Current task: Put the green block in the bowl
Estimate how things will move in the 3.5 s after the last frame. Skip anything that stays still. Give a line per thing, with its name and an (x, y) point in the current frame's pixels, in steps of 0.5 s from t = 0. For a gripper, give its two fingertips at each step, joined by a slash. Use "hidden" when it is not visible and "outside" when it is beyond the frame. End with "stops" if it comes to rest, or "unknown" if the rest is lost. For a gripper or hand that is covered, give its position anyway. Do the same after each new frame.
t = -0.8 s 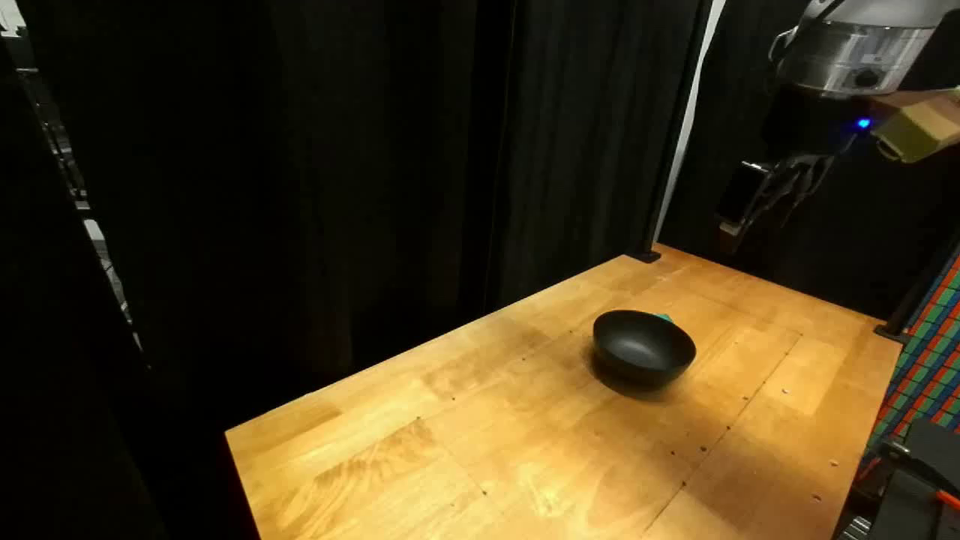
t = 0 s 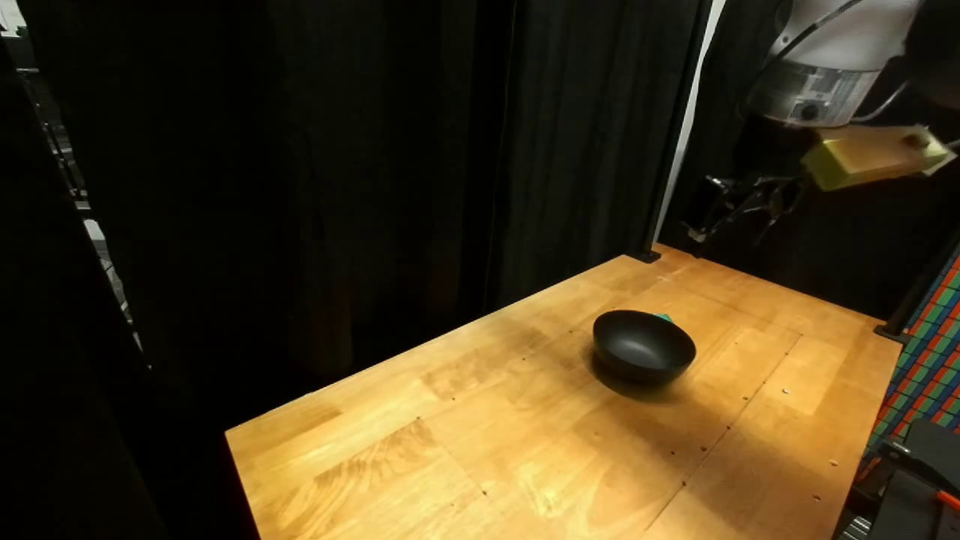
green block: (658, 324) (658, 324) (658, 324) (658, 324) (658, 324) (657, 316) (647, 337) (637, 360)
gripper: (747, 240)/(696, 253) (709, 263)/(657, 265) (684, 292)/(637, 290) (680, 311)/(636, 306) (676, 325)/(639, 320) (669, 320)/(649, 317) (675, 277)/(654, 272) (682, 304)/(644, 297)

